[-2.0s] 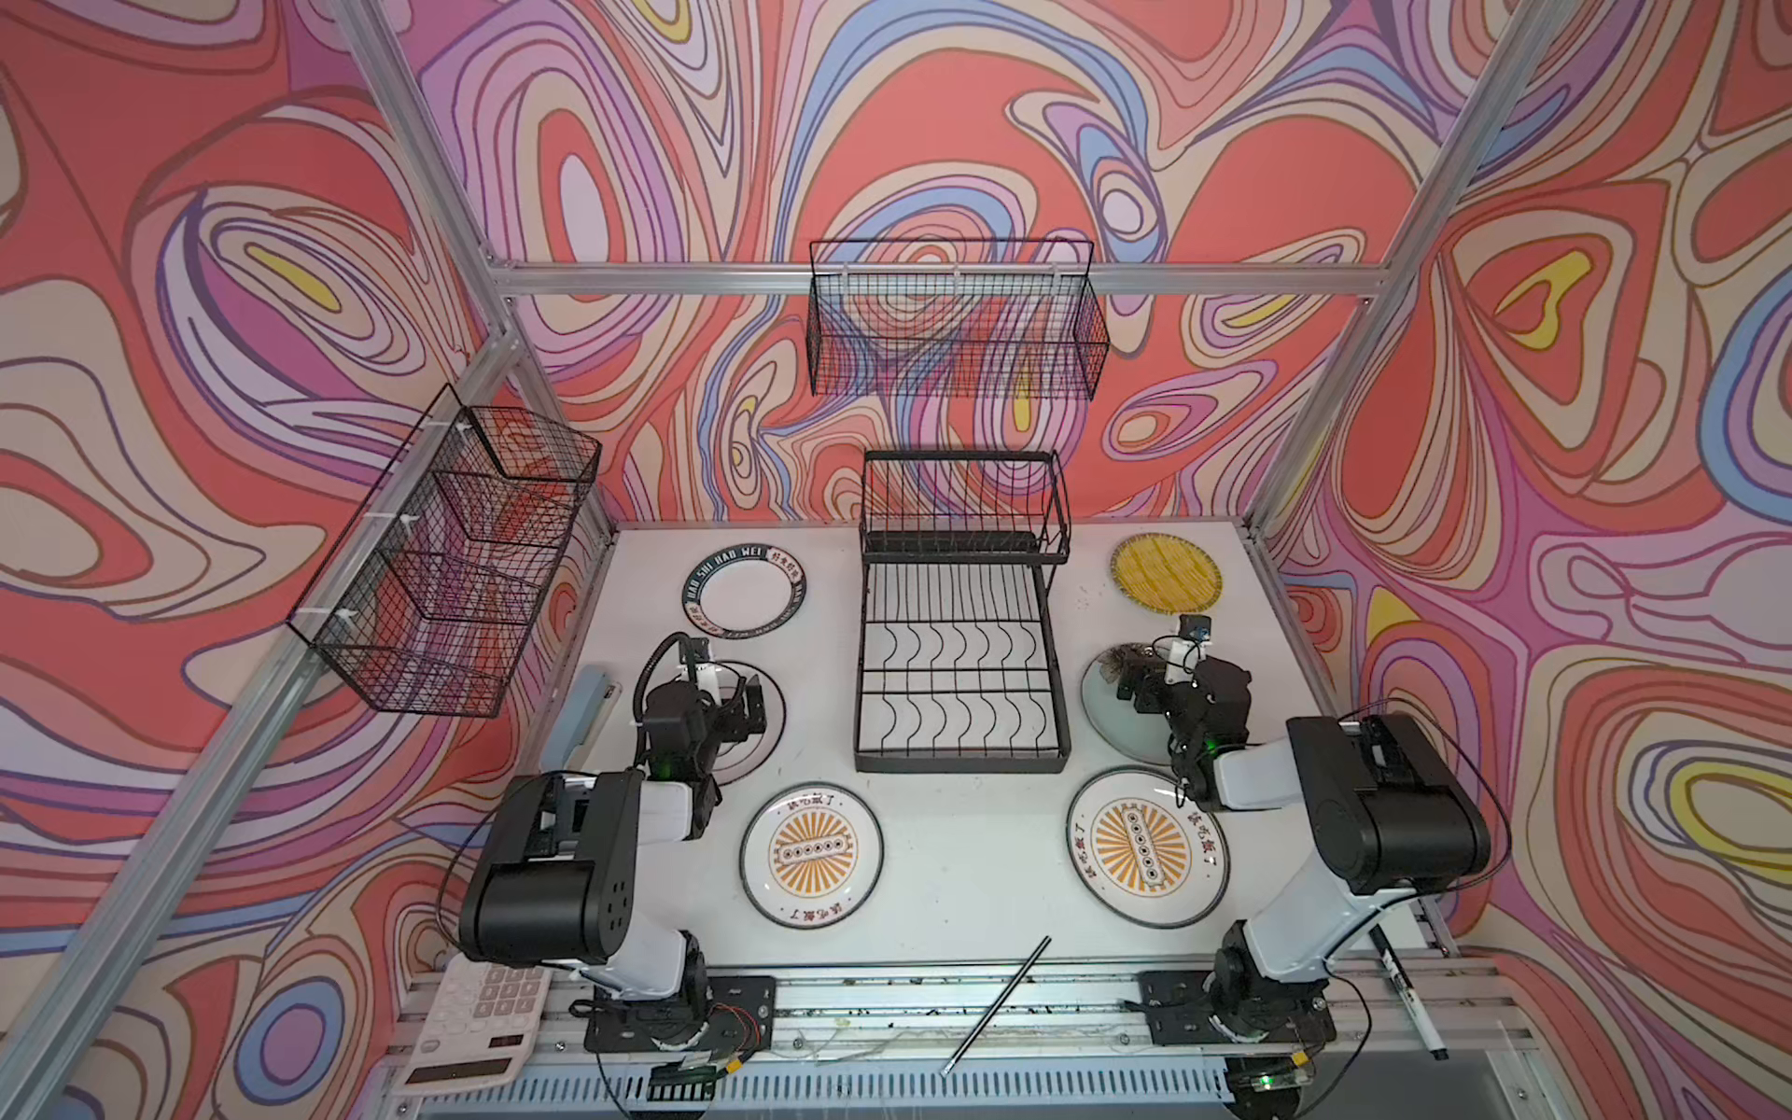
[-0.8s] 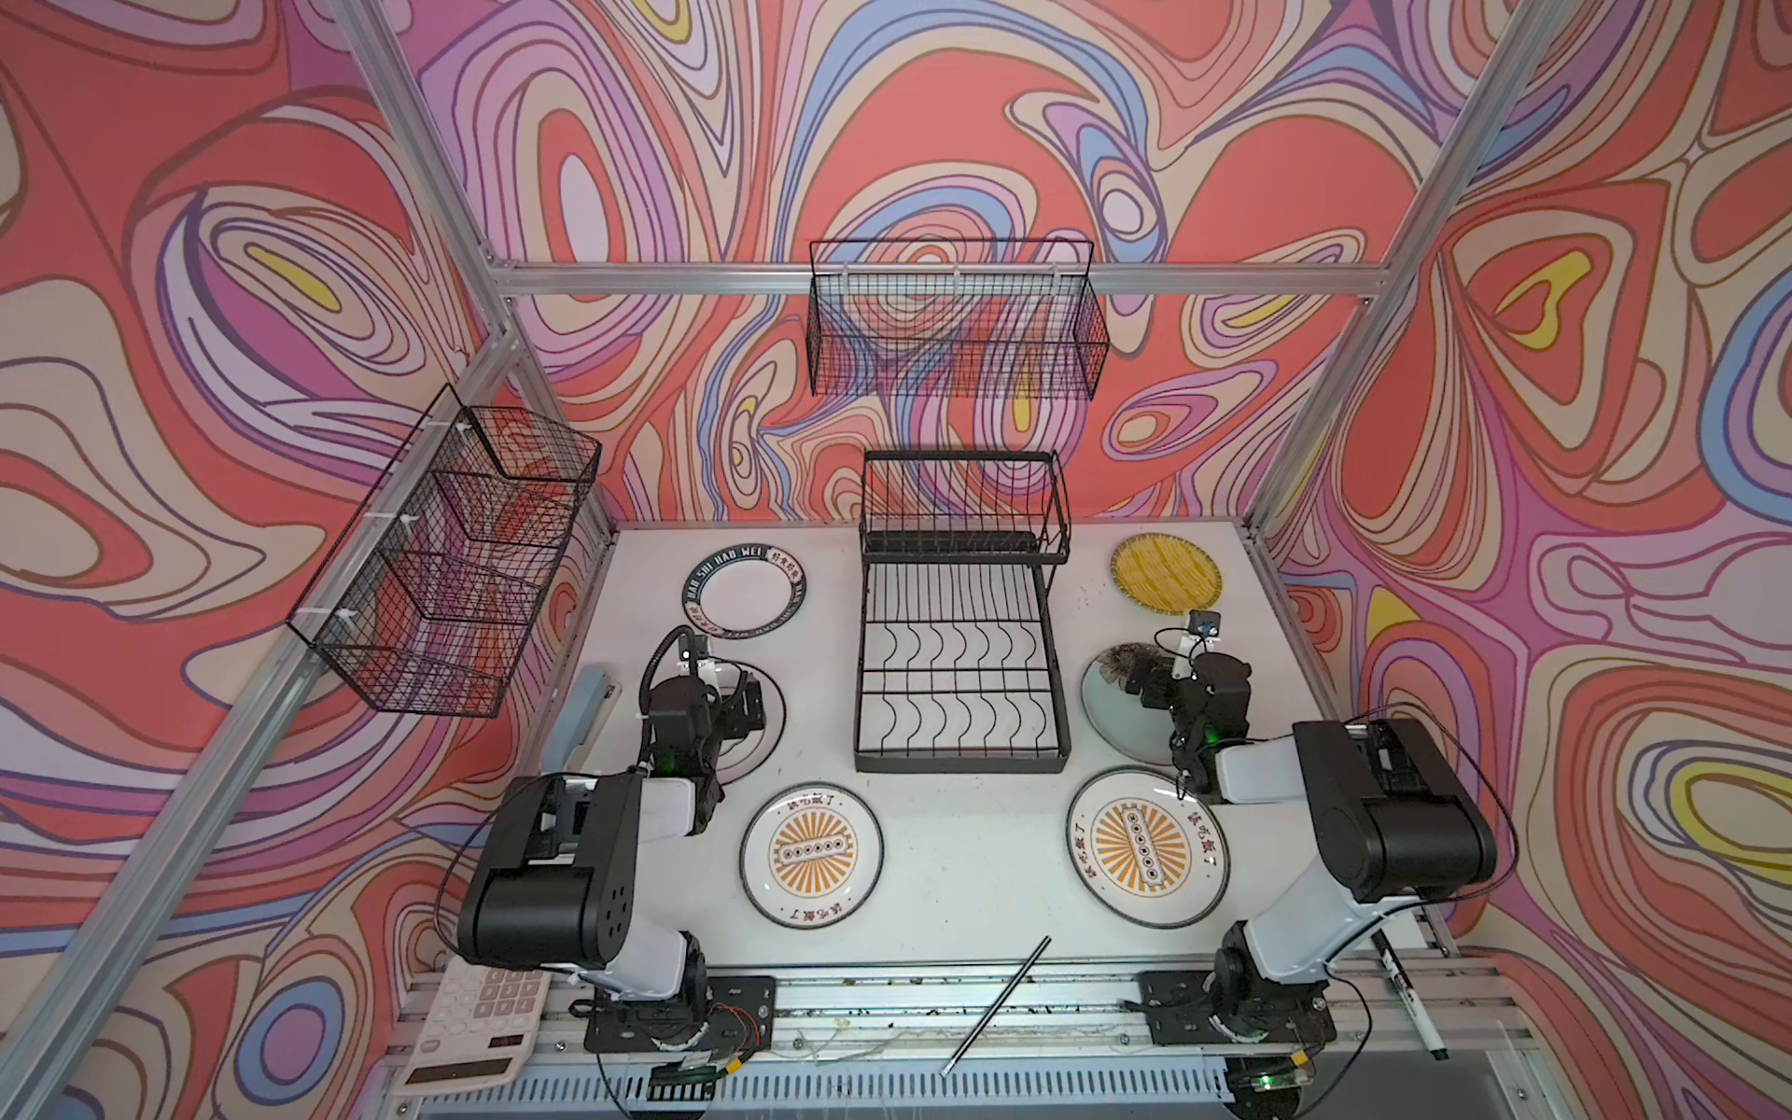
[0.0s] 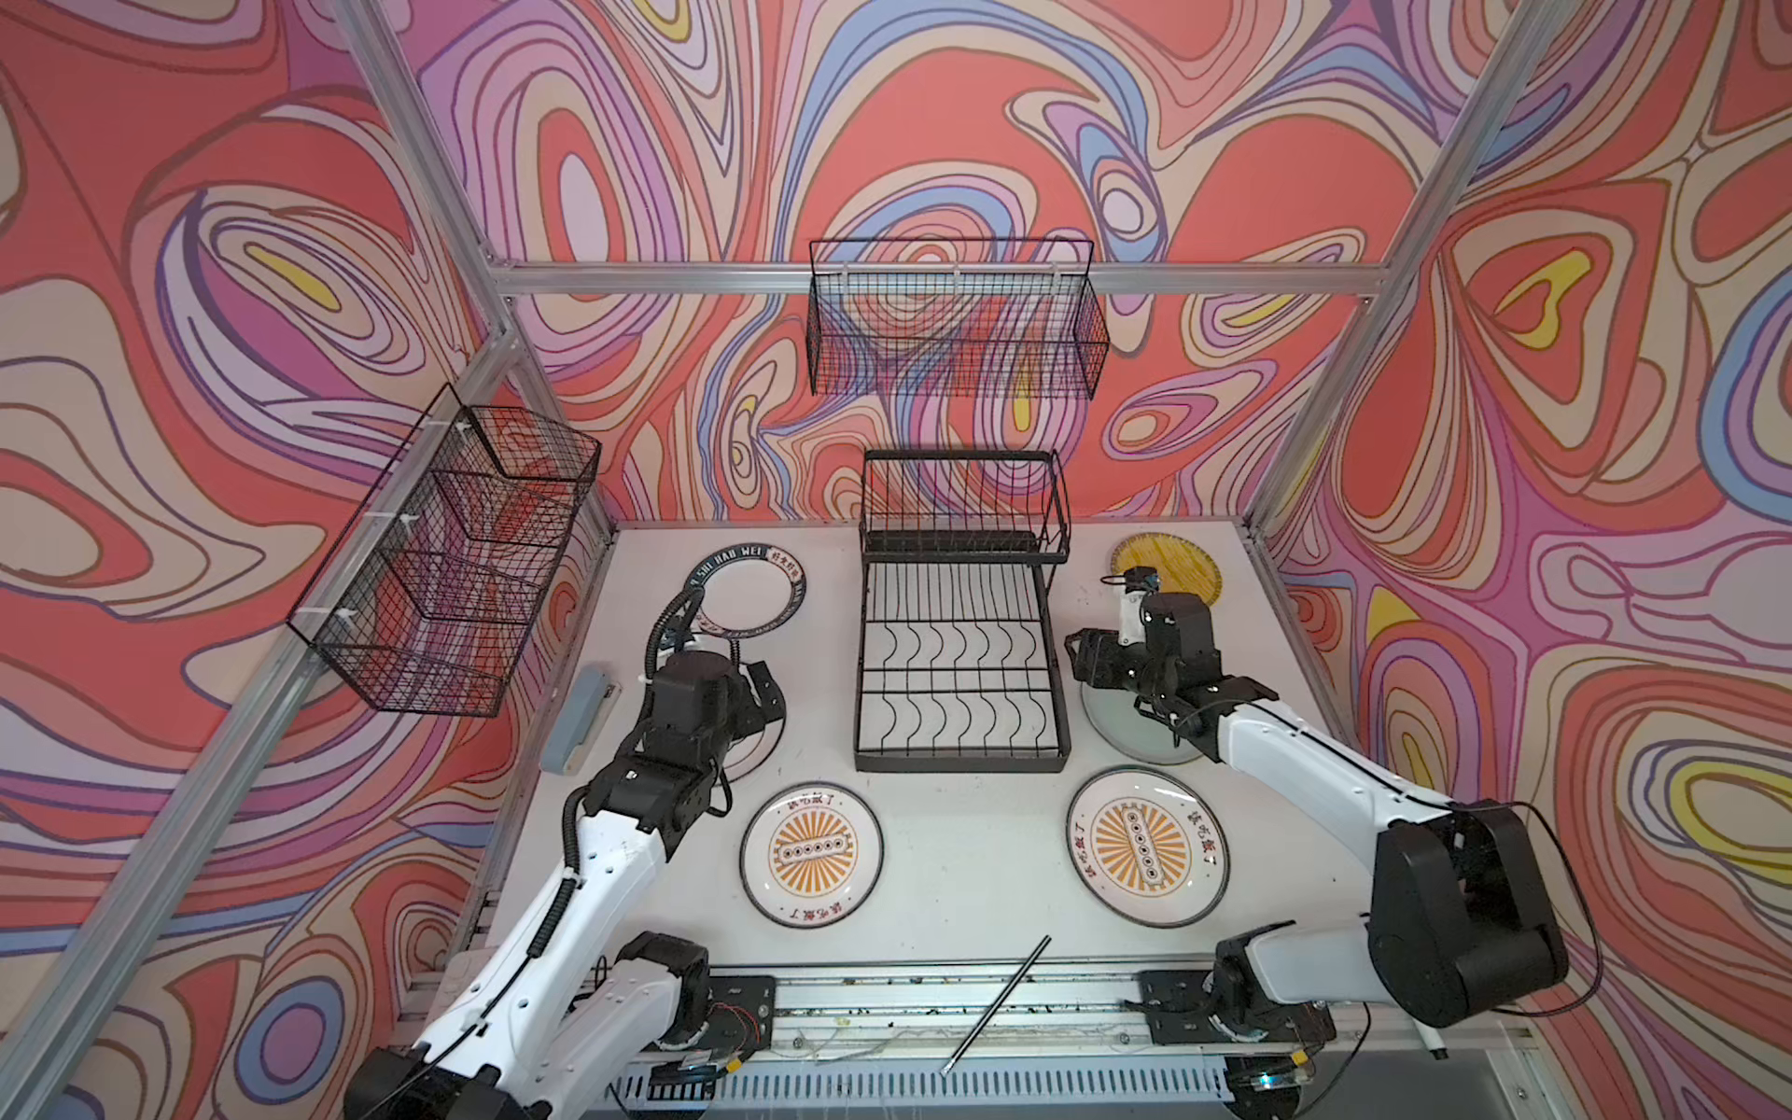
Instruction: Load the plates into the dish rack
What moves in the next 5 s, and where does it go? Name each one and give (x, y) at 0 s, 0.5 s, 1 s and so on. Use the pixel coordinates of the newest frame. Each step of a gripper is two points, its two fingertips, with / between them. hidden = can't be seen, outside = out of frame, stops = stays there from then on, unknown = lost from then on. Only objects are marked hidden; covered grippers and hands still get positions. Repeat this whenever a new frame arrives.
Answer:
robot's left gripper: (694, 694)/(764, 670) (699, 730)/(766, 699) (709, 731)/(774, 703) (718, 732)/(780, 706) (722, 733)/(784, 709) (724, 731)/(786, 707) (725, 732)/(787, 708) (729, 733)/(789, 709) (742, 742)/(802, 719) (757, 742)/(814, 722) (761, 745)/(816, 723)
robot's right gripper: (1067, 642)/(1110, 643) (1050, 696)/(1072, 697) (1053, 708)/(1060, 708) (1060, 703)/(1061, 703) (1055, 699)/(1055, 699) (1053, 699)/(1053, 699) (1051, 701)/(1051, 701) (1038, 697)/(1054, 695) (1061, 653)/(1093, 652) (1159, 630)/(1189, 648) (1186, 615)/(1204, 634)

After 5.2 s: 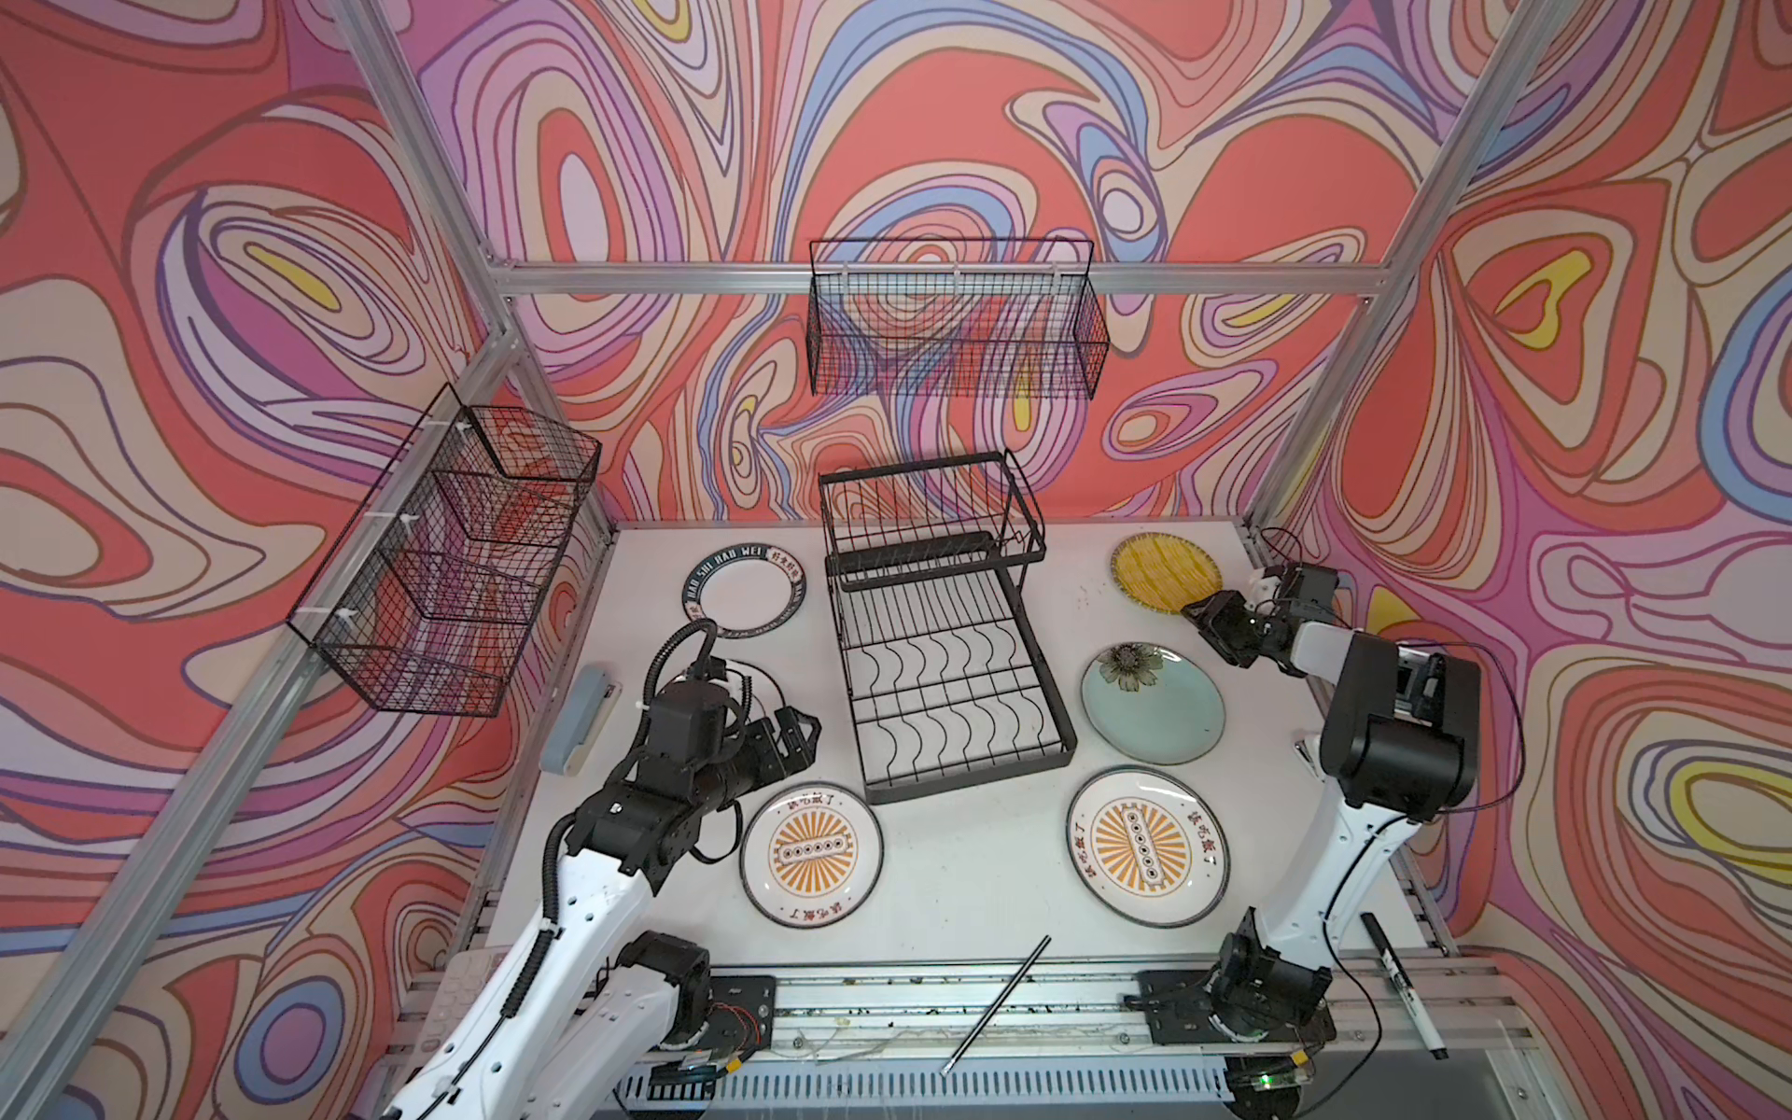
yellow woven plate: (1165, 574) (1165, 574) (1165, 574) (1166, 572) (1167, 570) (1164, 568) (1154, 582) (1136, 616) (1094, 651) (1030, 680) (998, 690)
robot's left gripper: (764, 748)/(818, 725) (765, 748)/(817, 725) (752, 757)/(806, 733) (739, 769)/(796, 744) (738, 769)/(797, 744) (747, 762)/(804, 738) (769, 738)/(821, 717) (786, 733)/(833, 714) (809, 726)/(848, 707) (843, 722)/(877, 706) (877, 723)/(904, 710)
robot's right gripper: (1184, 611)/(1199, 630) (1190, 605)/(1200, 625) (1194, 594)/(1200, 610) (1196, 600)/(1199, 605) (1199, 593)/(1200, 594) (1206, 582)/(1206, 583) (1201, 600)/(1201, 601) (1183, 630)/(1183, 631) (1162, 665)/(1162, 666) (1085, 687)/(1085, 688) (1039, 695)/(1040, 696)

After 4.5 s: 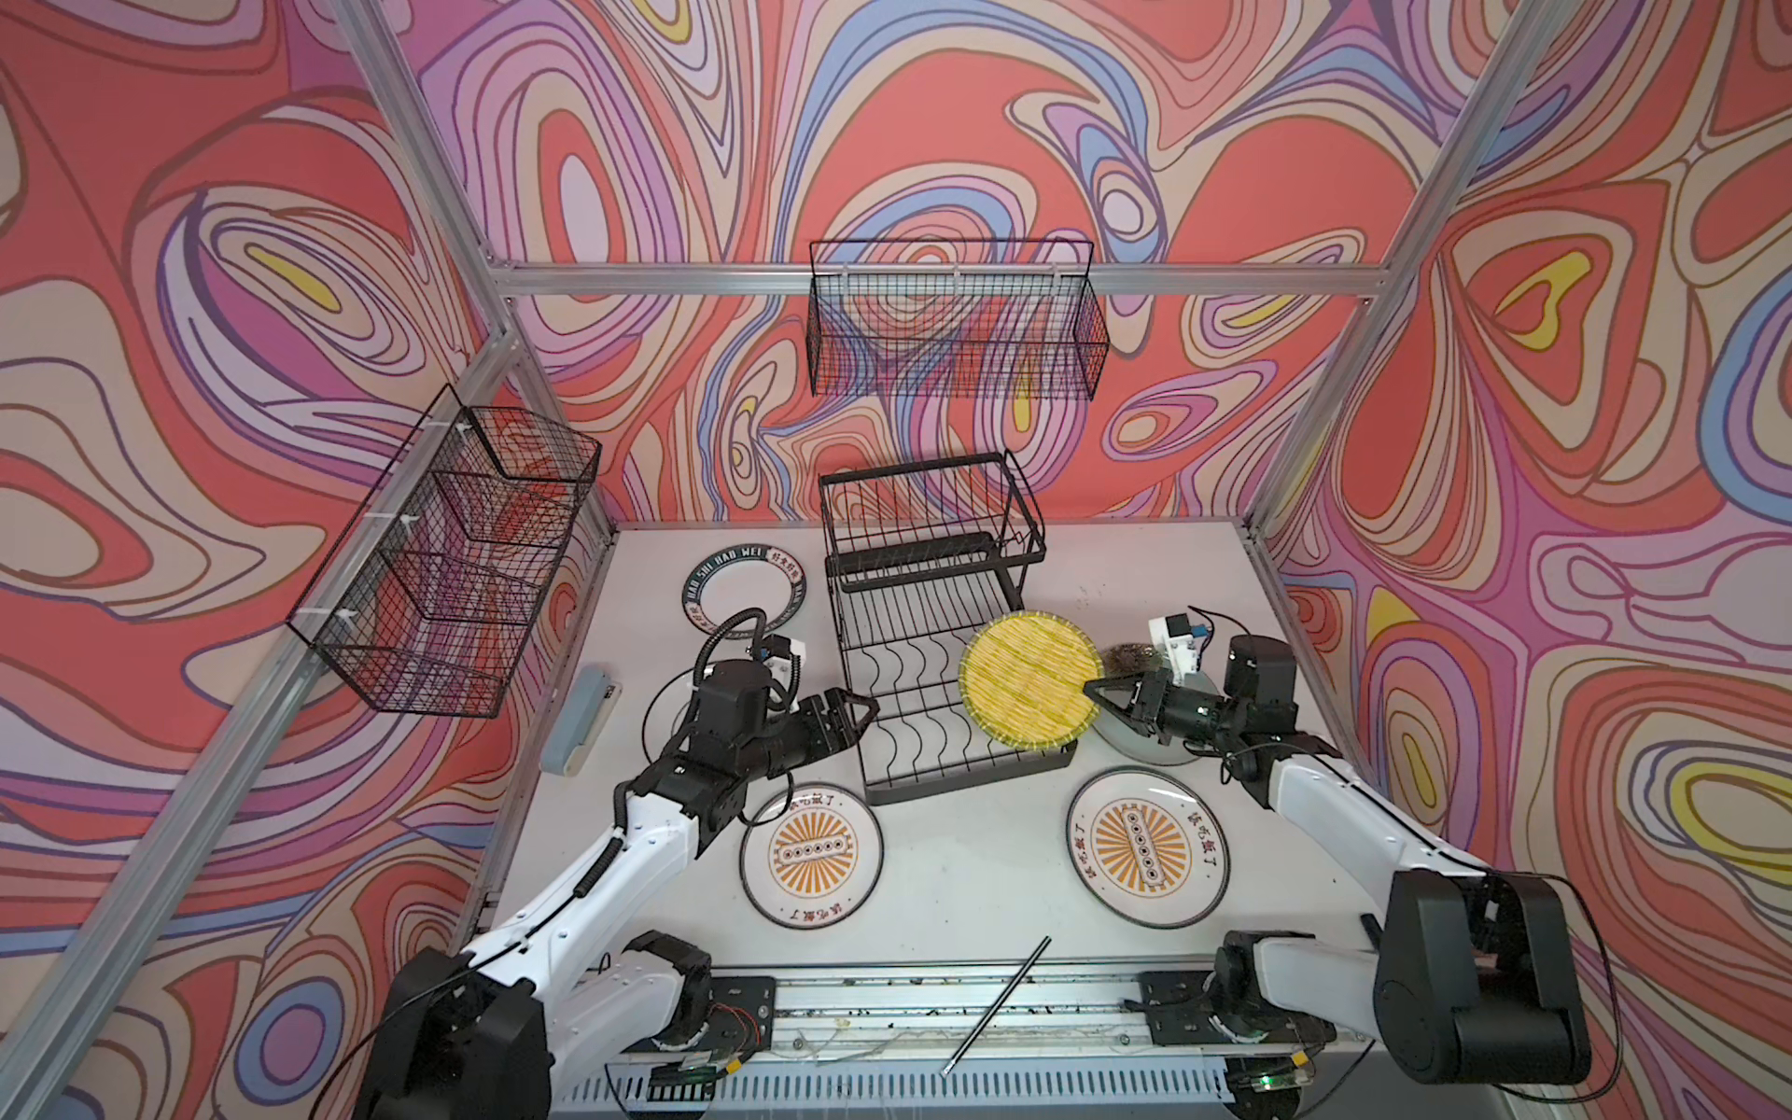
yellow woven plate: (1030, 680) (998, 690) (966, 700) (961, 698) (956, 696) (957, 682) (982, 621) (1006, 559) (1030, 511) (1034, 480) (1021, 461)
robot's left gripper: (843, 722)/(877, 706) (877, 723)/(904, 710) (882, 720)/(908, 709) (895, 713)/(902, 710) (899, 698)/(901, 697) (903, 693)/(905, 692) (896, 699)/(907, 694) (850, 705)/(879, 700) (831, 718)/(865, 714) stops
robot's right gripper: (1085, 687)/(1085, 688) (1039, 695)/(1040, 696) (1020, 701)/(1021, 701) (1003, 712)/(1003, 713) (1002, 701)/(1002, 701) (984, 693)/(986, 695) (976, 689)/(977, 689) (1022, 589)/(1023, 589) (1066, 503)/(1067, 502) (1068, 478)/(1068, 478) (1047, 464)/(1049, 463)

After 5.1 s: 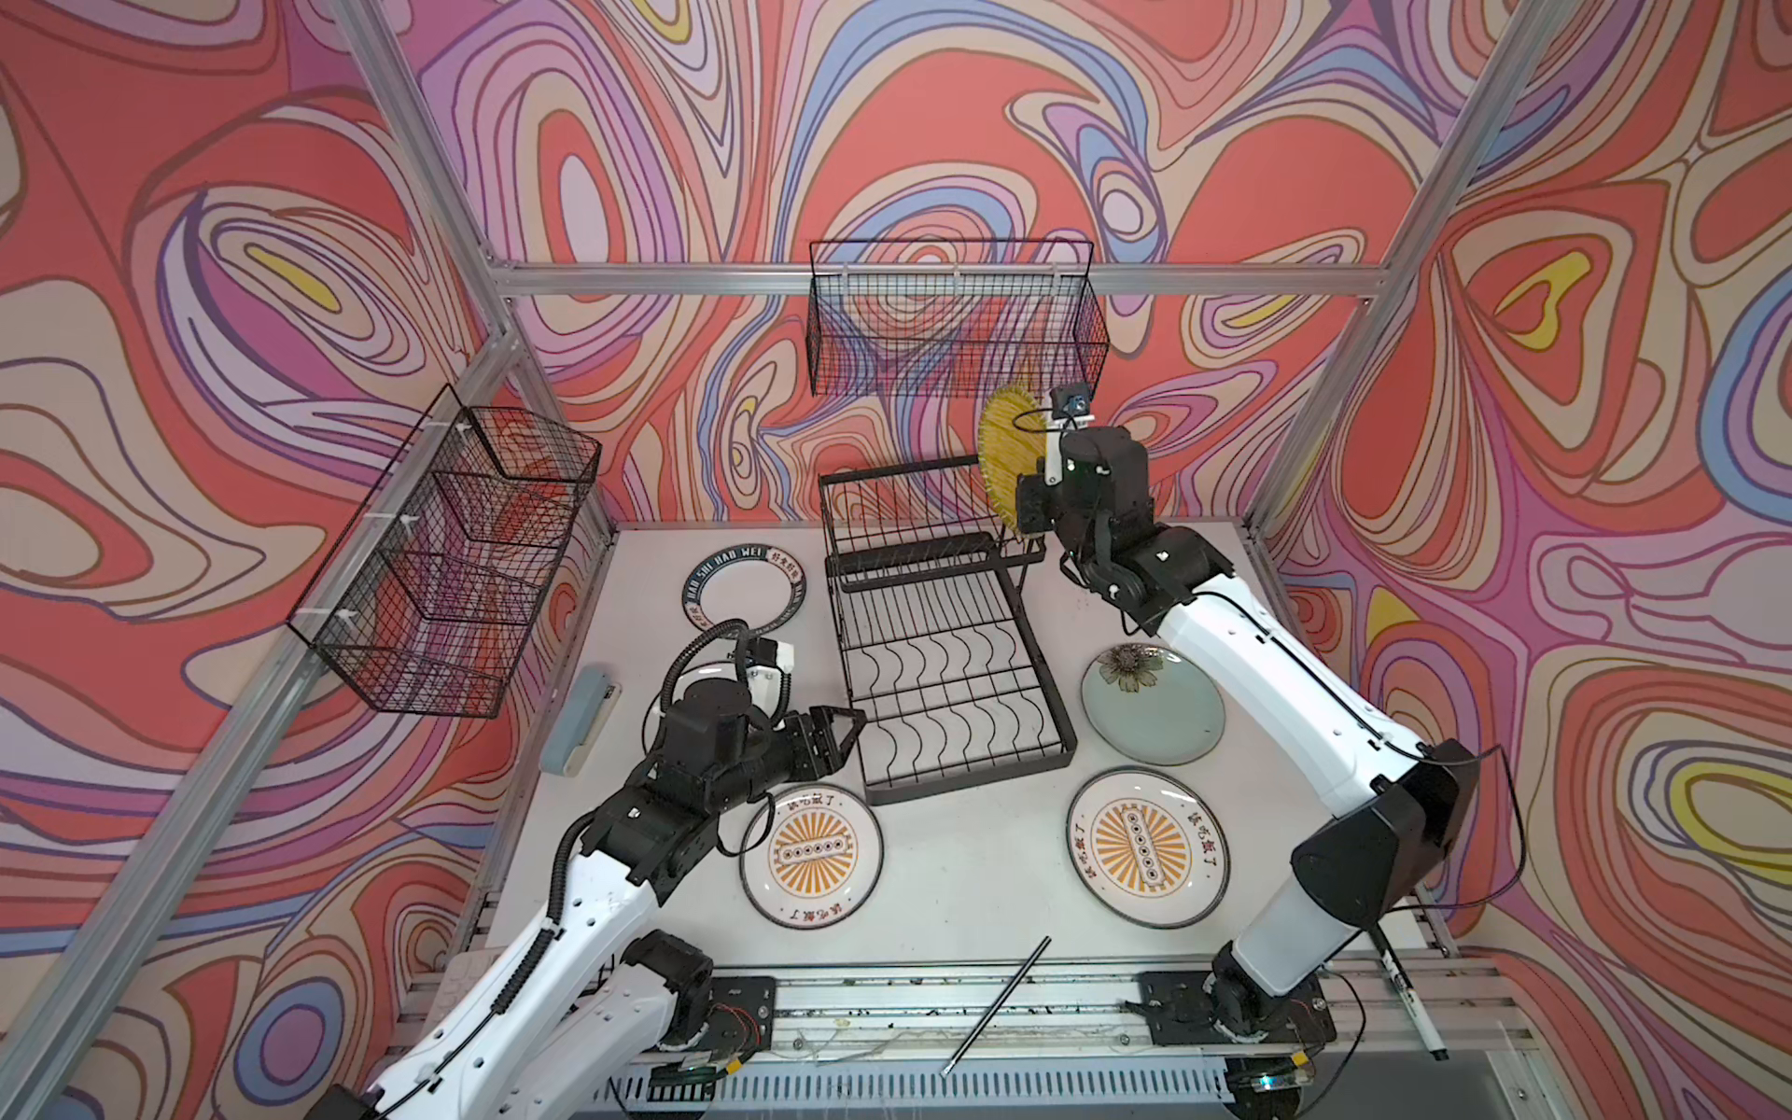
robot's right gripper: (1042, 462)/(1042, 461) (1037, 454)/(1038, 454) (1032, 461)/(1033, 461) (1034, 459)/(1035, 458) (1034, 465)/(1034, 465) (1029, 474)/(1030, 473) (1026, 474)/(1032, 473) (1017, 475)/(1042, 472) (1021, 468)/(1070, 463) (1041, 472)/(1096, 466) (1069, 484)/(1154, 477)

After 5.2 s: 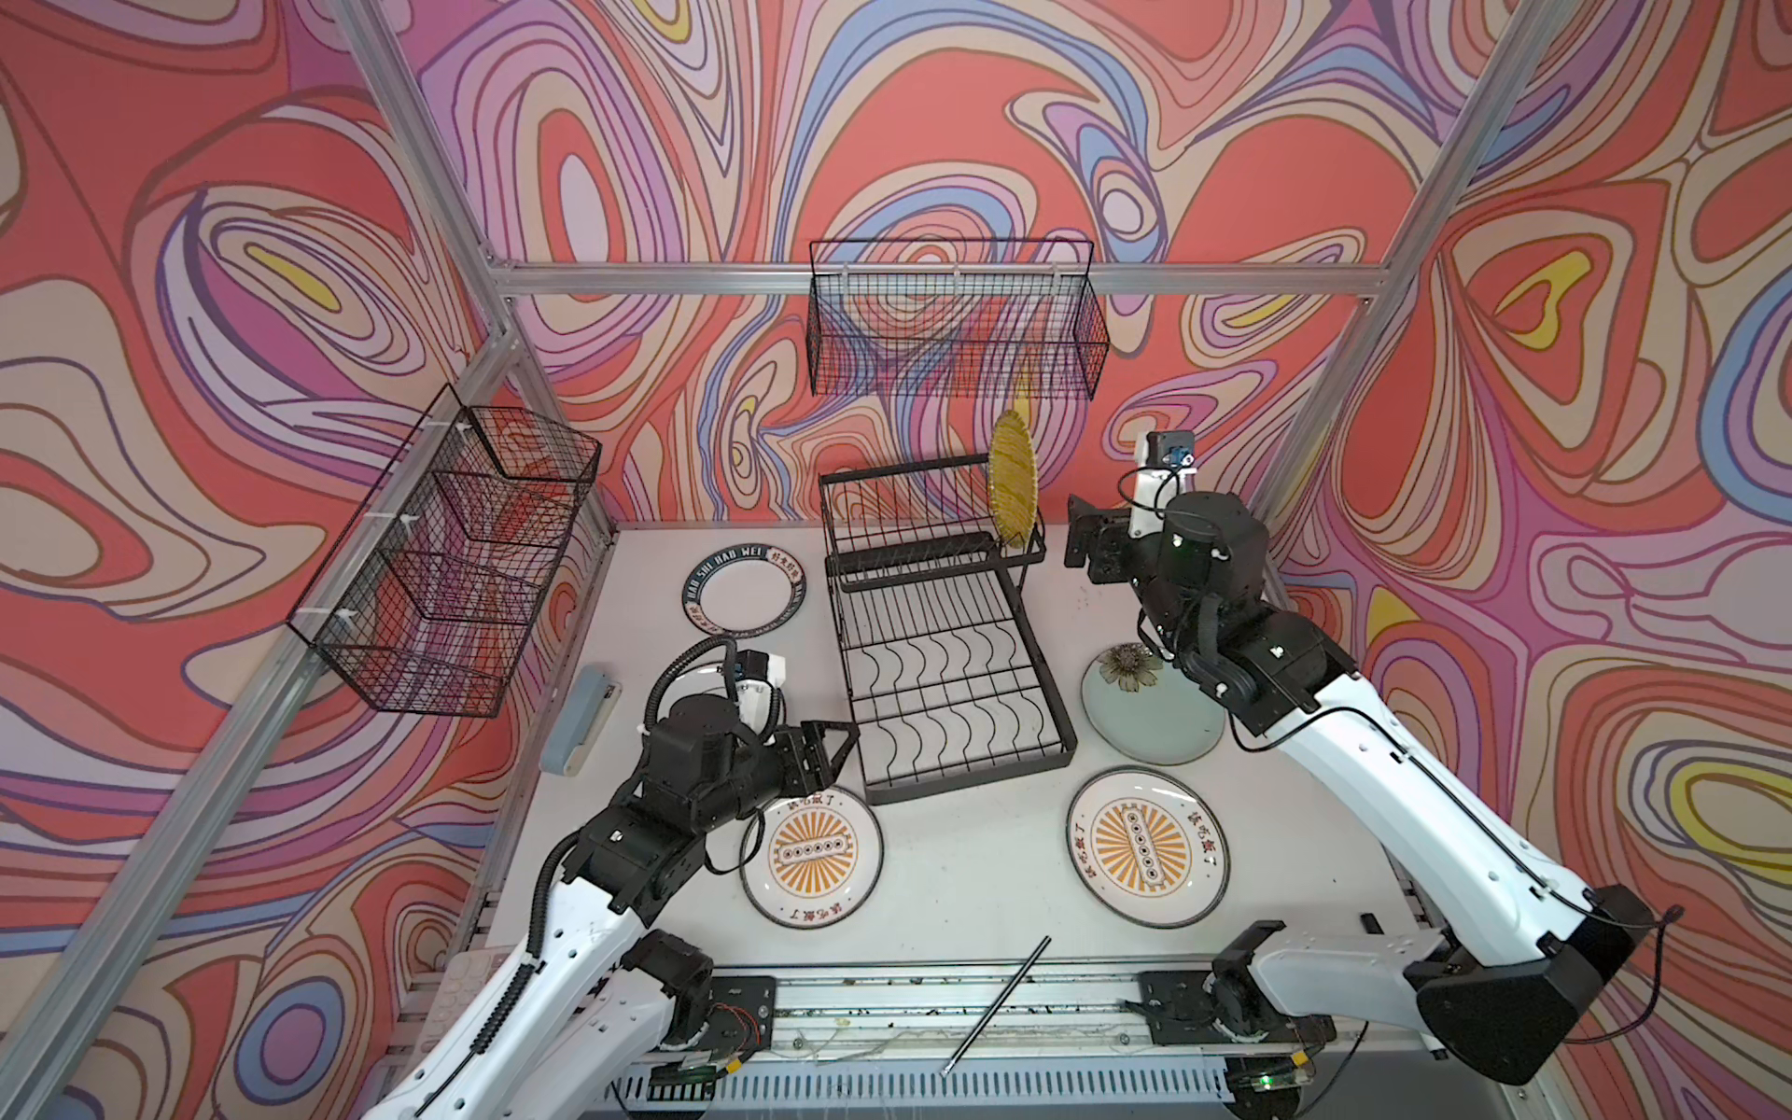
robot's right gripper: (1073, 499)/(1158, 494) (1136, 570)/(1208, 583) (1182, 656)/(1236, 689) (1218, 692)/(1255, 732) (1205, 710)/(1228, 744) (1198, 715)/(1213, 739) (1194, 715)/(1205, 734) (1193, 712)/(1199, 726) (1194, 722)/(1196, 726) (1192, 720)/(1192, 721) (1215, 702)/(1215, 703)

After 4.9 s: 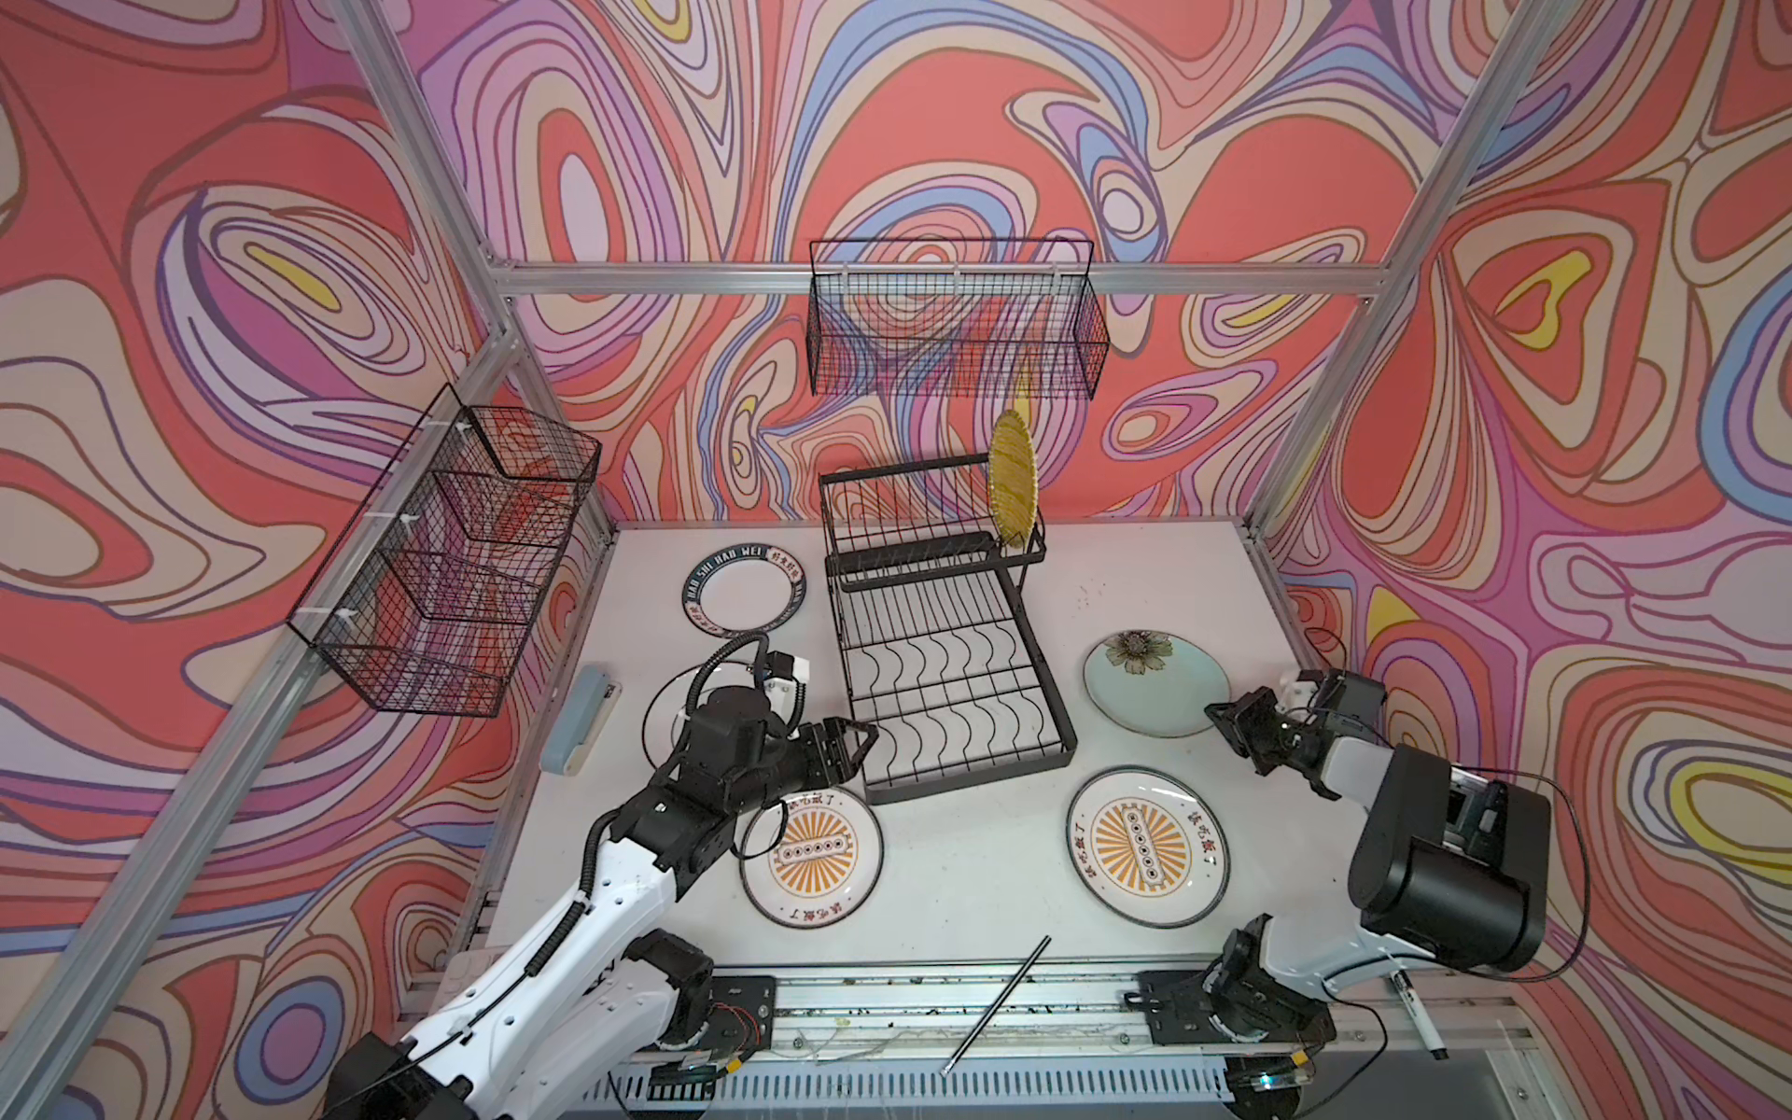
pale green plate with flower: (1156, 683) (1176, 655) (1141, 653) (1071, 668) (1007, 689) (956, 711) (946, 708) (938, 706) (935, 697) stops
robot's left gripper: (844, 739)/(876, 732) (844, 739)/(877, 733) (860, 738)/(891, 731) (870, 739)/(901, 733) (883, 736)/(913, 729) (878, 738)/(909, 729) (876, 740)/(905, 730) (886, 738)/(900, 733) (889, 723)/(894, 720) stops
robot's right gripper: (1208, 710)/(1208, 710) (1231, 681)/(1231, 682) (1217, 672)/(1217, 673) (1137, 675)/(1137, 676) (1062, 691)/(1062, 691) (1017, 702)/(1017, 702) (1008, 697)/(1008, 697) (997, 696)/(997, 696) (994, 688)/(994, 689) (964, 695)/(968, 698) (960, 687)/(963, 690)

